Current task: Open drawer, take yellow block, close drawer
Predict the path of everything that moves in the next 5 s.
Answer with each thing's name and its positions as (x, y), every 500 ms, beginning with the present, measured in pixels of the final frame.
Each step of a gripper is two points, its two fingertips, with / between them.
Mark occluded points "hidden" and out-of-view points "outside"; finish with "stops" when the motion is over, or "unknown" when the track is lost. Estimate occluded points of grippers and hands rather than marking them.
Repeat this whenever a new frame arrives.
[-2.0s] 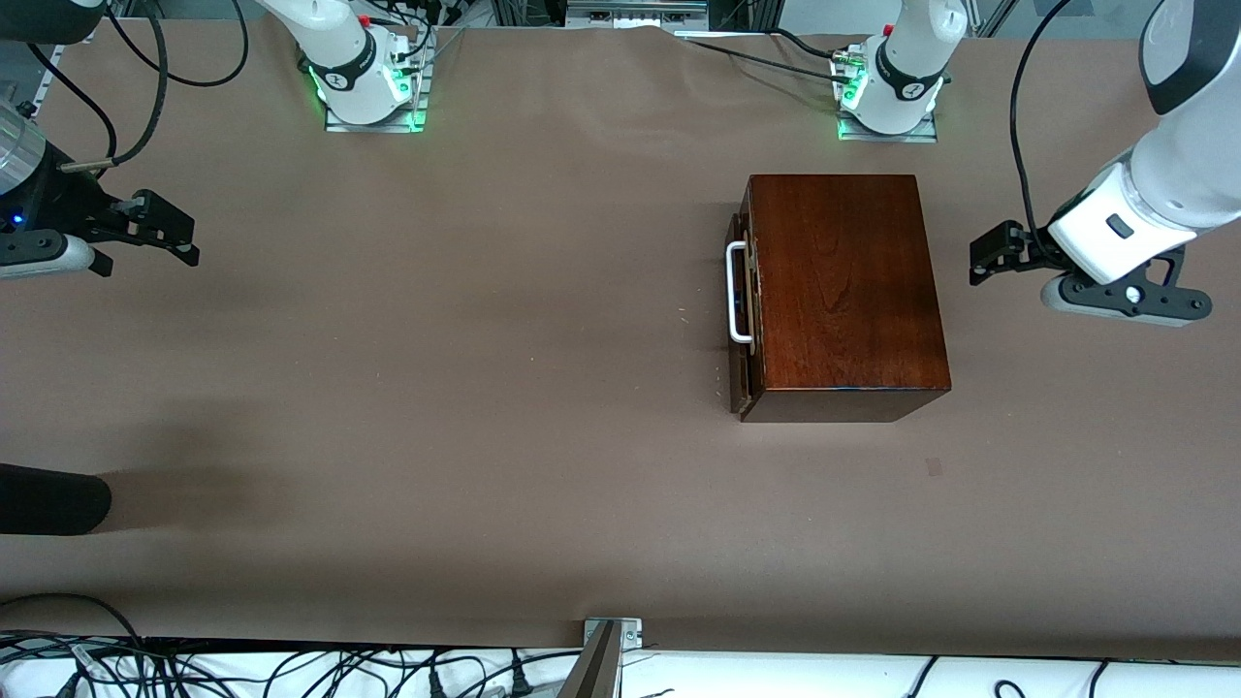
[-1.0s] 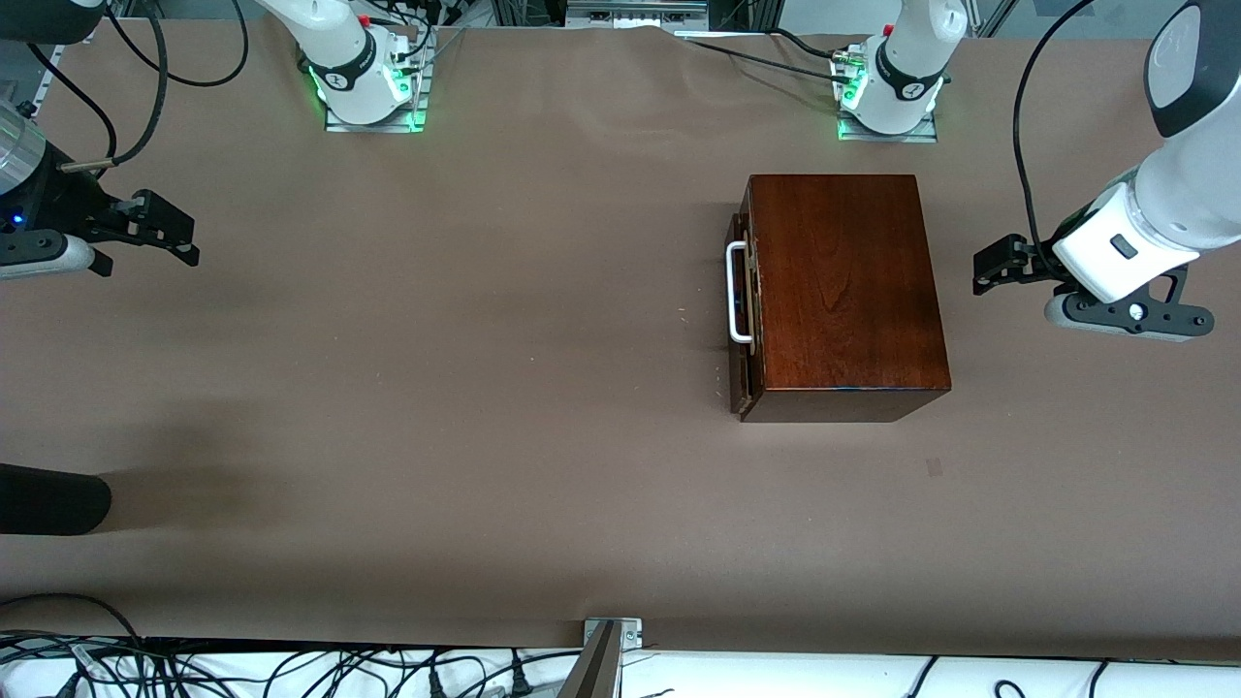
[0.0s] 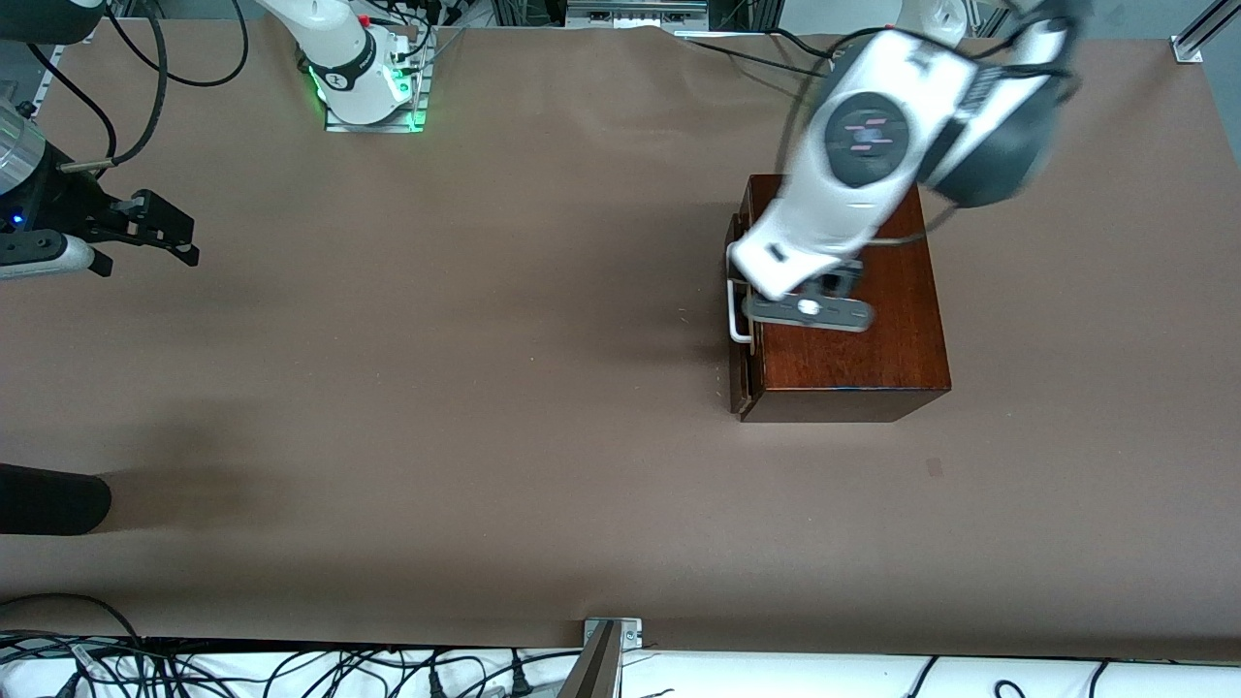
wooden drawer with white handle: (747, 295) (747, 295) (747, 295) (747, 295) (745, 295) (740, 295) (733, 295) (725, 295) stops
yellow block: hidden hidden hidden hidden hidden hidden (735, 262) (724, 260) (713, 262) hidden (710, 264)
robot's left gripper: (754, 279)/(822, 285) (692, 271)/(752, 274) (693, 282)/(748, 281) (690, 289)/(743, 287) (683, 291)/(735, 287) (671, 295)/(723, 290) (649, 299)/(702, 295) (621, 299)/(673, 294) (611, 301)/(665, 295) (657, 282)/(718, 279) (796, 288)/(871, 285)
robot's right gripper: (113, 269)/(192, 260) (113, 269)/(192, 260) (113, 269)/(192, 260) (113, 269)/(192, 260) (113, 269)/(192, 260) (113, 269)/(192, 260) (113, 269)/(192, 260) (114, 270)/(193, 261) (114, 270)/(193, 262) (116, 277)/(195, 268) (150, 286)/(227, 273)

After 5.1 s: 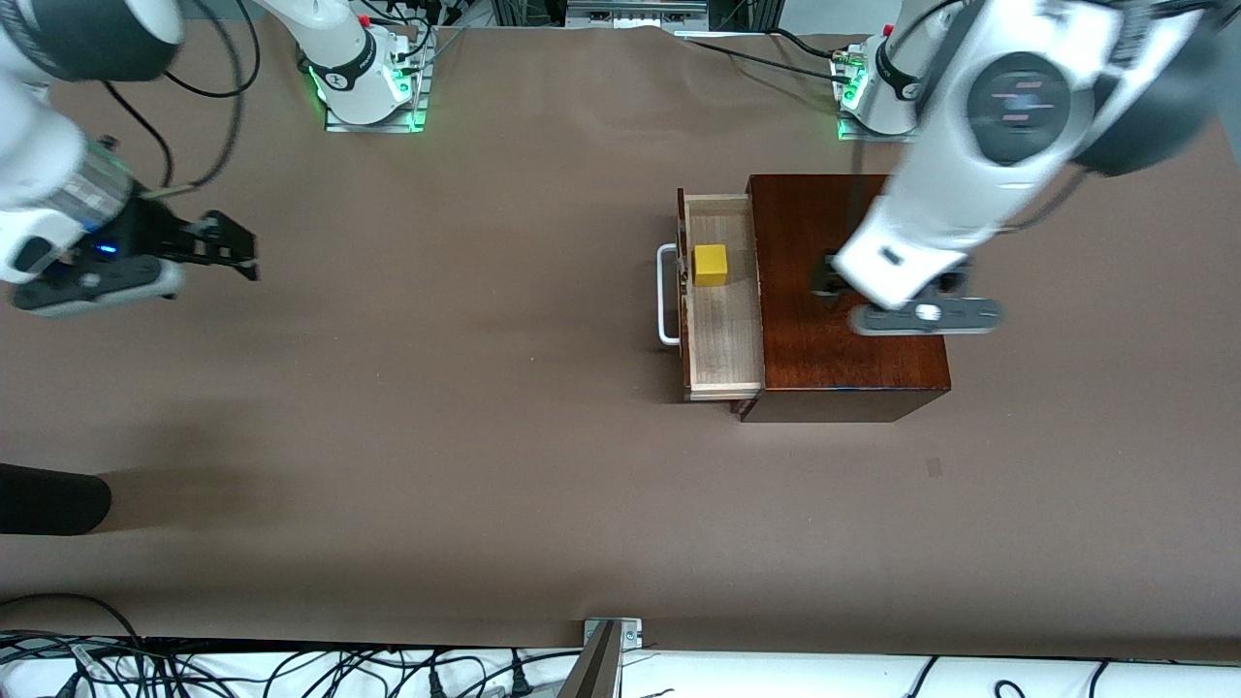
yellow block: (710, 264) (710, 264) (710, 264) (710, 264) (710, 264) (710, 264) (710, 264) (710, 264) (710, 266) (699, 264) (610, 282)
robot's left gripper: (834, 289)/(910, 287) (957, 279)/(1036, 281) (1001, 270)/(1077, 269) (1004, 261)/(1081, 262) (1001, 261)/(1077, 262) (1000, 261)/(1077, 262) (1000, 260)/(1077, 262) (1000, 260)/(1077, 262) (1000, 260)/(1077, 262) (1000, 260)/(1077, 262) (991, 247)/(1067, 249)
robot's right gripper: (176, 292)/(251, 275) (332, 290)/(398, 256) (541, 263)/(582, 214) (654, 273)/(669, 221) (692, 303)/(696, 252) (707, 299)/(707, 250) (713, 288)/(711, 239) (709, 294)/(707, 246) (706, 291)/(706, 263) (708, 288)/(708, 258) (622, 285)/(634, 250)

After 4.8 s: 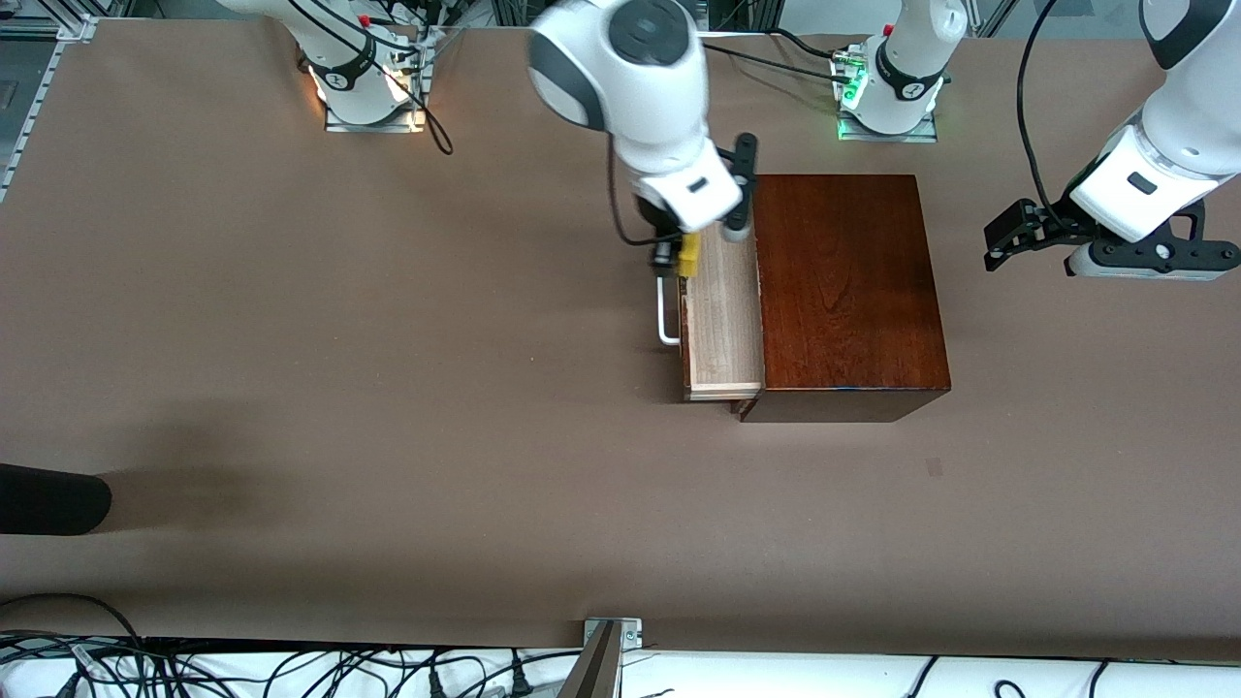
wooden drawer with white handle: (717, 295) (717, 295) (717, 295) (717, 295) (717, 295) (720, 295) (736, 295) (747, 295) stops
yellow block: (681, 254) (484, 332) (347, 362) (322, 361) (333, 353) stops
robot's left gripper: (997, 258)/(1074, 260) (955, 229)/(1031, 248) (842, 212)/(882, 266) (702, 195)/(726, 256) (632, 249)/(633, 305) (654, 263)/(649, 314) (697, 259)/(695, 312) (726, 271)/(729, 324) (720, 266)/(726, 321) (822, 279)/(852, 342) (952, 284)/(1023, 330)
robot's right gripper: (670, 274)/(676, 241) (481, 342)/(514, 311) (288, 370)/(324, 354) (308, 371)/(340, 364) (321, 357)/(350, 352) (324, 353)/(353, 351) (323, 354)/(358, 352) (279, 349)/(336, 344) (206, 298)/(274, 287) (157, 268)/(231, 255) (121, 266)/(196, 257)

